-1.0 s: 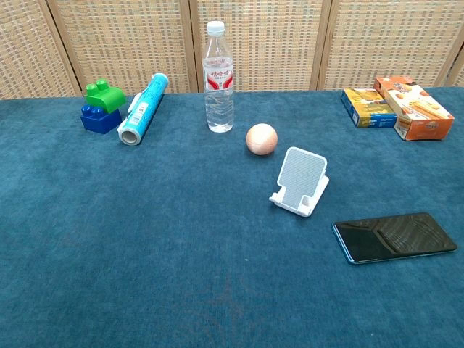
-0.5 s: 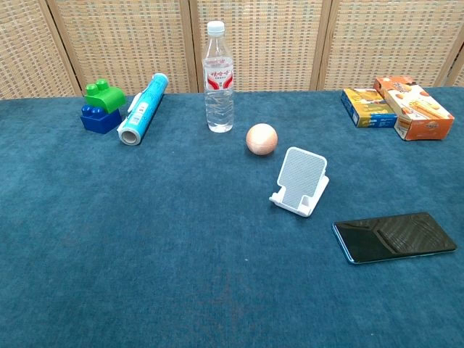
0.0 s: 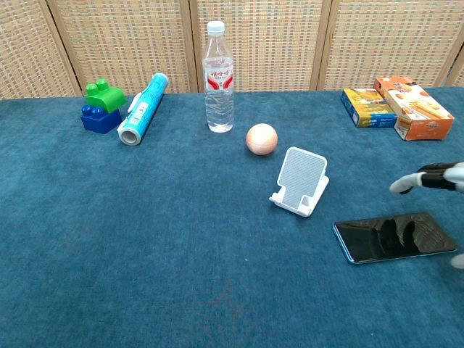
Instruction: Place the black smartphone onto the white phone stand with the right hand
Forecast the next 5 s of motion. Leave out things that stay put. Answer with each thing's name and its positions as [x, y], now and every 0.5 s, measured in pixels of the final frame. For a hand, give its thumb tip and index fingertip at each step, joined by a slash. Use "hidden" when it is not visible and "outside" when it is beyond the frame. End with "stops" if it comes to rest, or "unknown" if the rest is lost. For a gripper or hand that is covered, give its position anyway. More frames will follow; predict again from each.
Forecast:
black smartphone: [394, 238] [394, 238] [394, 238] [397, 240] [404, 244] [401, 176] [356, 140] [334, 130] [326, 148] [322, 152] [321, 153]
five-fingered robot hand: [452, 262]/[392, 189] [423, 262]/[373, 202] [423, 263]/[376, 209] [424, 267]/[380, 214] [432, 269]/[390, 220] [423, 199]/[374, 149] [379, 159]/[323, 115] [357, 147]/[302, 114] [350, 161]/[298, 134] [349, 161]/[296, 138] [351, 157]/[298, 135]

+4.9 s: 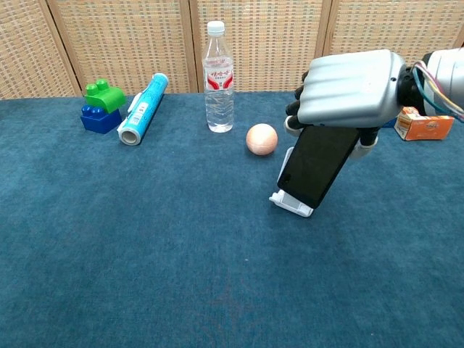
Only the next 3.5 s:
black smartphone: [322, 152] [318, 157] [318, 160] [314, 158] [309, 158] stops
five-fingered robot hand: [352, 157]/[298, 135] [350, 156]/[296, 138] [349, 157]/[295, 140] [345, 154]/[291, 139] [341, 152]/[279, 136] [337, 146]/[268, 130] [345, 134]/[273, 119] [398, 110]/[313, 75]

